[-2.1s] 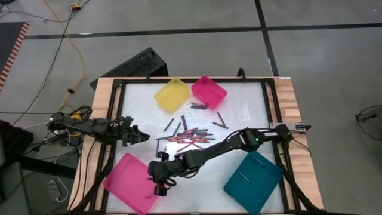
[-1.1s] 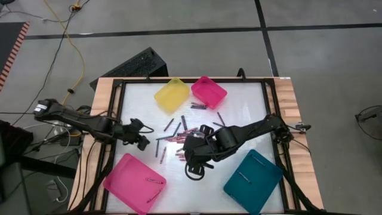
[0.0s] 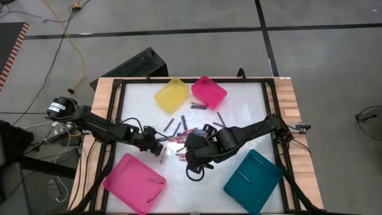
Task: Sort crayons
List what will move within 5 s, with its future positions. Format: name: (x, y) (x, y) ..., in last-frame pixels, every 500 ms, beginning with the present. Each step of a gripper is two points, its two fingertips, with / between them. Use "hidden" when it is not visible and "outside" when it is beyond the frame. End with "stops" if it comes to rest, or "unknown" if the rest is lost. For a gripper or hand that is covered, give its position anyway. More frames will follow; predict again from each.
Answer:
dark brown crayon: (158, 148) (160, 147) (162, 146) (164, 145) (164, 145) (164, 145) (164, 145) (164, 145) (163, 141) (157, 121) (142, 110)
robot's left gripper: (156, 147)/(159, 149) (158, 147)/(158, 148) (164, 143)/(164, 143) (161, 132)/(161, 132) (162, 136)/(162, 143) (164, 142)/(164, 150) (163, 143)/(164, 150) (163, 148)/(163, 148) (166, 142)/(166, 142) (155, 118)/(155, 118) (141, 109)/(141, 109)
robot's right gripper: (192, 148)/(193, 144) (192, 149)/(193, 145) (190, 151)/(192, 147) (179, 145)/(181, 141) (180, 147)/(182, 143) (184, 146)/(186, 142) (184, 146)/(186, 143) (185, 149)/(187, 146) (190, 147)/(193, 144) (176, 141)/(178, 138) (152, 118)/(154, 114)

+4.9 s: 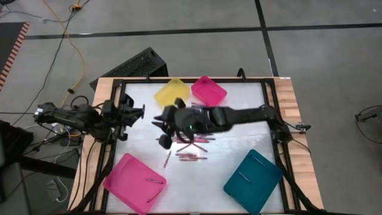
dark brown crayon: (143, 112) (139, 102) (140, 96) (145, 96) (147, 97) (148, 96) (152, 94) (158, 91) hidden hidden hidden
robot's left gripper: (143, 110)/(142, 110) (139, 102)/(139, 102) (139, 95)/(139, 95) (143, 94)/(143, 95) (144, 94)/(144, 95) (147, 96)/(147, 96) (149, 97)/(149, 97) (153, 94)/(154, 98) (157, 95)/(160, 101) (158, 99)/(161, 105) (160, 102)/(162, 108)
robot's right gripper: (153, 121)/(155, 117) (148, 110)/(150, 101) (146, 102)/(148, 92) (145, 105)/(147, 95) (146, 108)/(147, 99) (145, 103)/(147, 97) (148, 101)/(148, 101) (154, 95)/(154, 95) (188, 90)/(188, 90) (220, 66)/(220, 66) (211, 71)/(211, 71)

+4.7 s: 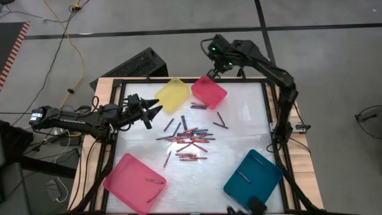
blue crayon: (164, 138) (164, 138) (164, 138) (164, 138) (164, 138) hidden hidden hidden hidden (159, 121) (159, 121)
brown crayon: (169, 125) (169, 125) (169, 125) (169, 125) (169, 125) (169, 125) (169, 125) (169, 124) (168, 121) (166, 117) (166, 117)
teal blue crayon: (177, 129) (177, 129) (177, 129) (177, 129) (177, 129) (177, 129) (177, 129) (176, 128) (173, 124) (169, 122) (169, 121)
robot's left gripper: (159, 100)/(162, 105) (160, 104)/(162, 109) (160, 105)/(163, 110) (160, 107)/(163, 112) (166, 121)/(168, 127) (178, 129)/(178, 136) (176, 139)/(176, 146) (175, 138)/(174, 145) (173, 141)/(173, 145) (172, 142)/(172, 143) (172, 135)/(172, 136)
robot's right gripper: (218, 67)/(218, 67) (196, 71)/(196, 71) (175, 87)/(175, 87) (175, 90)/(177, 87) (189, 80)/(191, 76) (209, 89)/(210, 84) (213, 102)/(214, 97) (213, 103)/(214, 98) stops

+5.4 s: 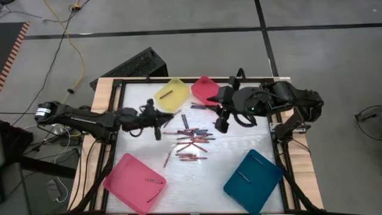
red crayon: (175, 114) (159, 96) (157, 97) (156, 97) (154, 97) (153, 96) (154, 96) (157, 97) (159, 97) hidden hidden
robot's left gripper: (173, 115)/(173, 116) (157, 97)/(157, 98) (155, 99)/(156, 99) (154, 98)/(154, 99) (152, 99)/(152, 99) (155, 100)/(155, 100) (153, 98)/(153, 99) (159, 100)/(159, 101) (159, 100)/(159, 100) (163, 95)/(165, 99) (161, 107)/(164, 111)
robot's right gripper: (205, 106)/(207, 100) (175, 104)/(176, 98) (157, 107)/(158, 99) (160, 103)/(159, 93) (158, 92)/(159, 83) (157, 99)/(157, 90) (158, 102)/(157, 93) (157, 101)/(157, 93) (157, 95)/(157, 95) (179, 71)/(180, 71) (204, 79)/(205, 78)

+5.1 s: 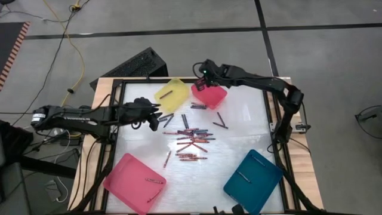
blue crayon: (159, 121) (159, 121) (159, 121) (160, 121) (161, 122) (162, 122) (166, 121) (171, 106) (165, 98) (167, 103) (171, 105)
teal blue crayon: (169, 121) (169, 121) (169, 121) (169, 121) (169, 121) (169, 121) (173, 122) (179, 124) stops
robot's left gripper: (160, 109)/(162, 112) (157, 114)/(160, 117) (158, 120)/(161, 127) (156, 122)/(159, 128) (154, 126)/(157, 131) (154, 129)/(155, 129) (163, 125)/(163, 126) (170, 106)/(170, 106) (163, 103)/(163, 103) (165, 106)/(165, 106) (171, 110)/(171, 110)
robot's right gripper: (205, 80)/(206, 80) (204, 88)/(207, 87) (201, 83)/(206, 81) (206, 82)/(210, 79) (204, 92)/(208, 89) (200, 99)/(204, 96) (202, 113)/(205, 109) (189, 116)/(192, 111) (167, 110)/(171, 102) (166, 104)/(169, 95) (166, 101)/(170, 94)

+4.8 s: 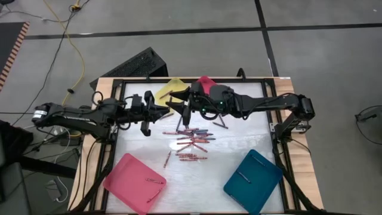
blue crayon: (169, 105) (173, 106) hidden hidden hidden hidden hidden hidden hidden (271, 180) (271, 180)
brown crayon: (166, 117) (166, 117) (166, 117) (166, 117) (166, 117) (166, 117) (166, 117) (165, 118) (169, 118) (169, 116) (167, 98)
robot's left gripper: (168, 108)/(168, 108) (171, 108)/(171, 108) (173, 111)/(173, 115) (160, 121)/(162, 125) (160, 123)/(162, 127) (161, 120)/(163, 125) (163, 117)/(164, 122) (160, 120)/(162, 123) (161, 123)/(161, 124) (165, 122)/(165, 122) (165, 105)/(165, 105)
robot's right gripper: (166, 102)/(170, 94) (168, 98)/(169, 98) (185, 99)/(186, 99) (225, 136)/(225, 136) (239, 161)/(240, 161) (246, 168)/(249, 167) (246, 167)/(248, 166) (244, 168)/(247, 166) (244, 169)/(246, 167) (231, 156)/(233, 155) (214, 128)/(217, 127)

